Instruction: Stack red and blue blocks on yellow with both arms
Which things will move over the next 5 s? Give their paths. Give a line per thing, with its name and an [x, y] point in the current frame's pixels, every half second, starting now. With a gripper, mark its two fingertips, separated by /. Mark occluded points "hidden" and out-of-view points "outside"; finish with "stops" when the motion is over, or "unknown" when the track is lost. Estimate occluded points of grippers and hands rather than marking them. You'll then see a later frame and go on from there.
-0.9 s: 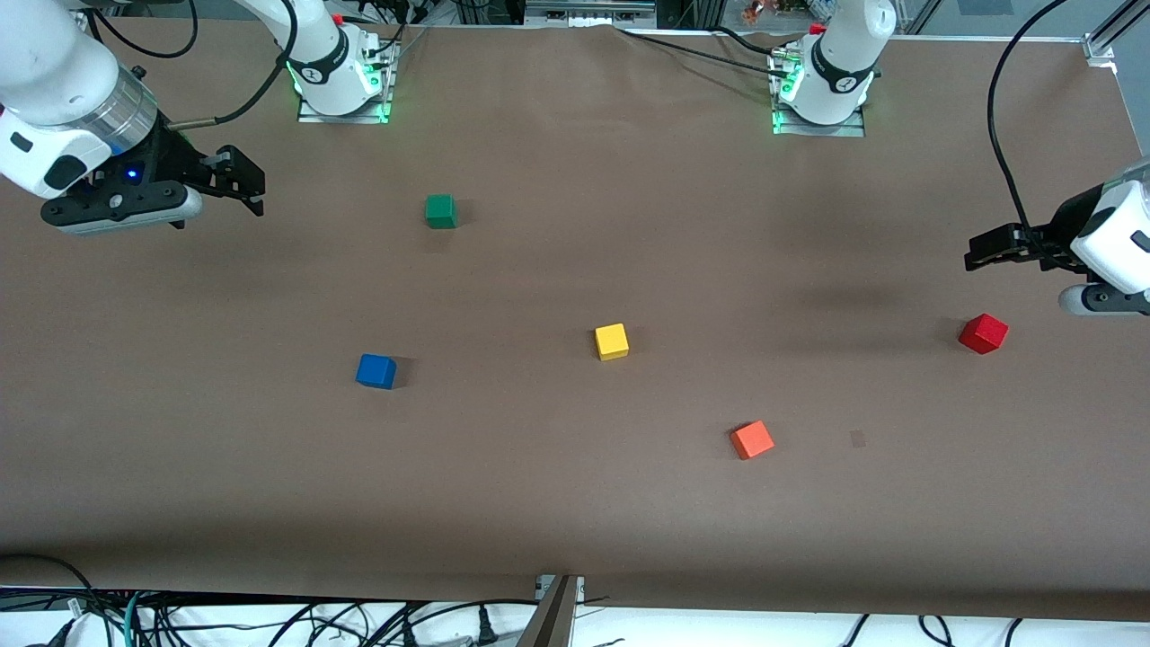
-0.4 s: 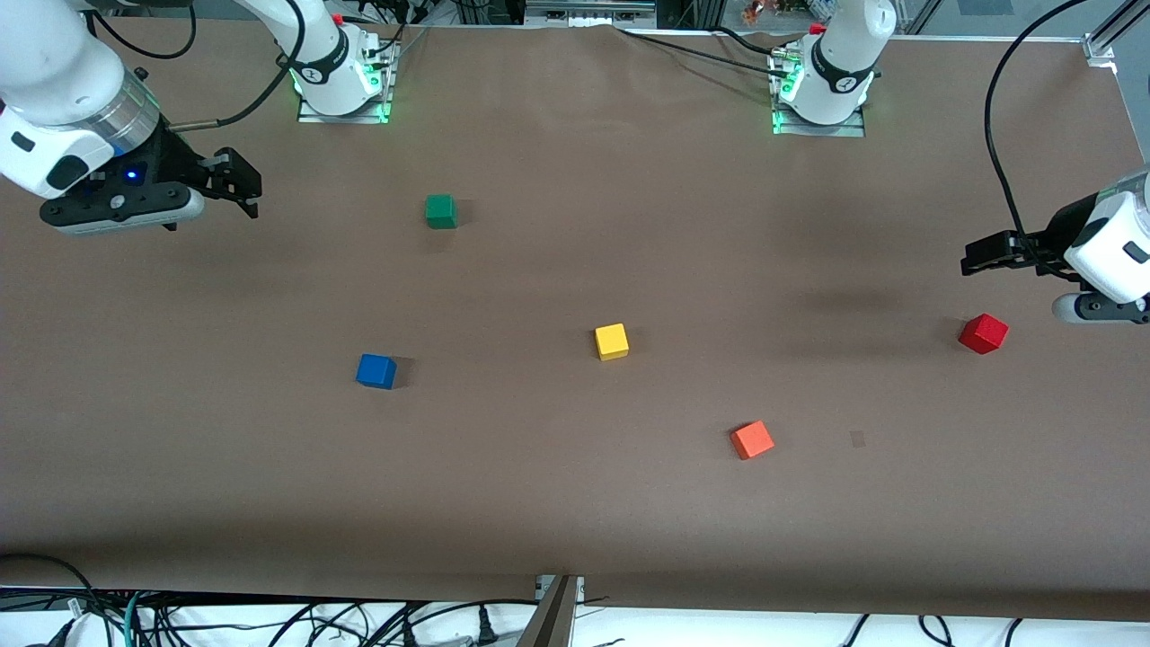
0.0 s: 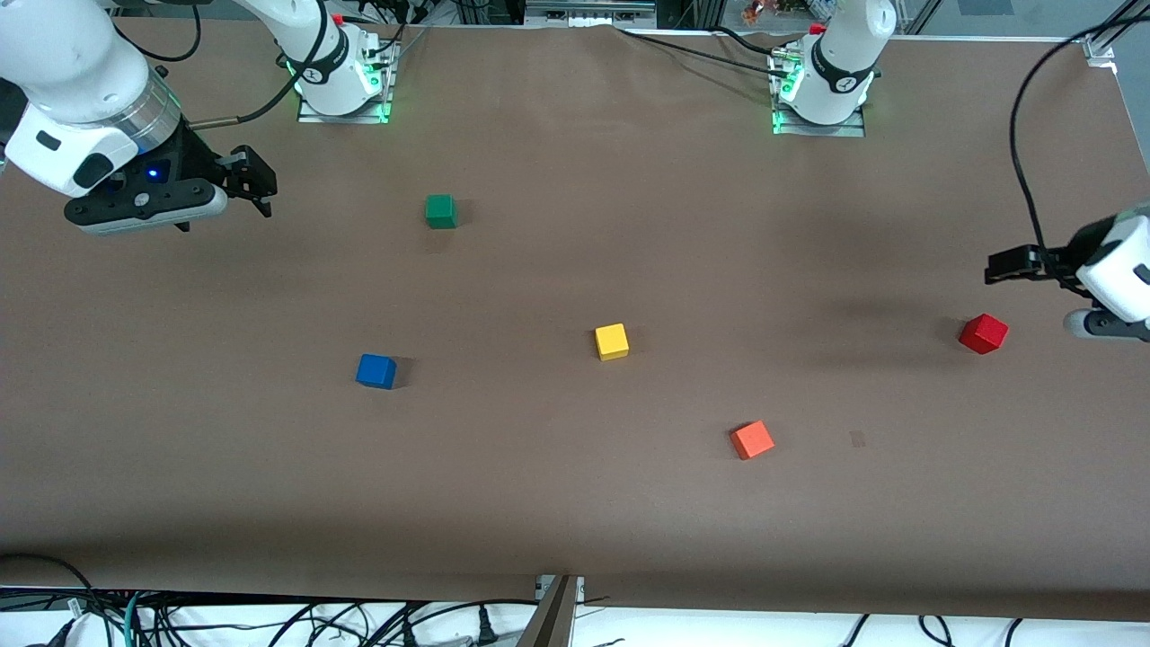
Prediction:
red block: [983, 334] [983, 334] [983, 334] [981, 334] [980, 334] [959, 353] [846, 360] [700, 328] hidden hidden hidden
blue block: [376, 370] [376, 370] [376, 370] [376, 370] [376, 370] [376, 370] [376, 370] [371, 361] [375, 354] [381, 349] [386, 345]
robot's left gripper: [989, 276]/[1058, 279] [1026, 319]/[1083, 335] [987, 328]/[1033, 355] [975, 319]/[1019, 345] [972, 315]/[1007, 335] [962, 334]/[988, 348] [840, 353]/[868, 361] [676, 310]/[706, 310] [609, 309]/[638, 304] [595, 322]/[623, 317] [590, 335]/[636, 325]
robot's right gripper: [190, 226]/[264, 213] [178, 228]/[249, 217] [182, 233]/[252, 222] [206, 259]/[271, 250] [254, 307]/[311, 301] [323, 373]/[370, 375] [346, 383]/[390, 386] [356, 376]/[384, 378] [361, 368]/[393, 366] [372, 367]/[404, 364] [372, 366]/[404, 364]

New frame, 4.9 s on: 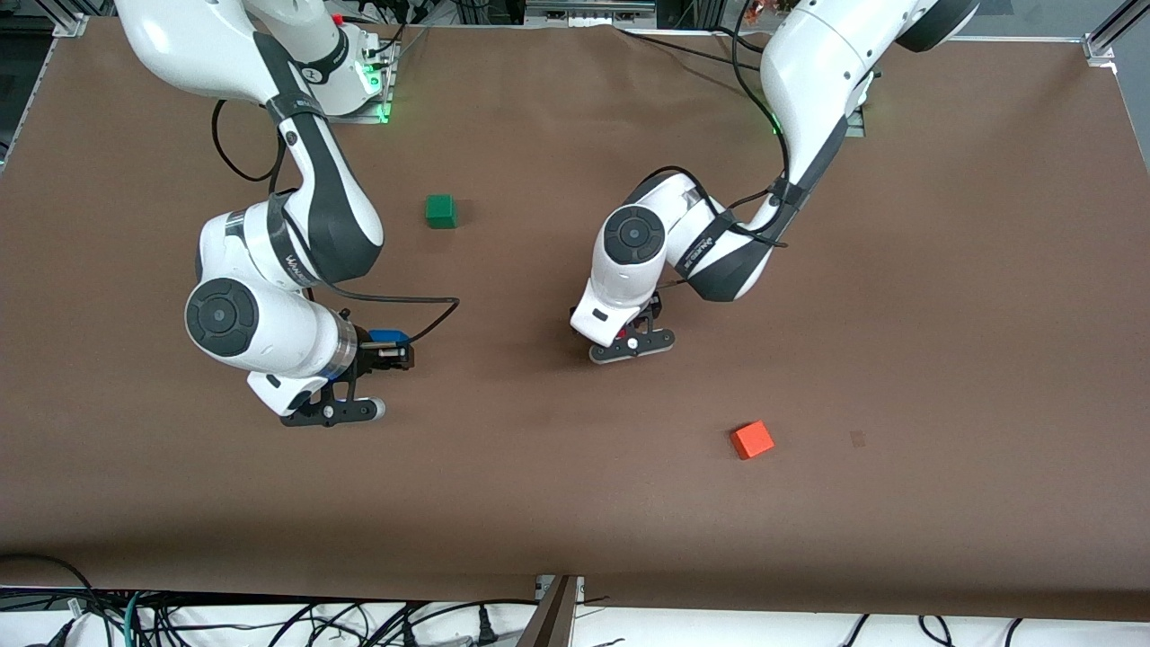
blue block: [386, 345] hidden hidden hidden hidden hidden hidden hidden hidden hidden [618, 309]
robot's left gripper: [591, 331]/[632, 323] [663, 369]/[720, 359] [814, 375]/[879, 367] [930, 340]/[1000, 338] [964, 273]/[1033, 271] [954, 260]/[1020, 256] [956, 262]/[1023, 258] [968, 264]/[1035, 259] [971, 264]/[1038, 259] stops
robot's right gripper: [371, 367]/[403, 364] [420, 341]/[452, 341] [543, 298]/[575, 299] [589, 304]/[620, 303] [596, 318]/[627, 316] [596, 321]/[626, 318] [597, 323]/[628, 320] [601, 326]/[631, 323] [592, 328]/[642, 323] [562, 333]/[617, 332] [410, 314]/[473, 319]

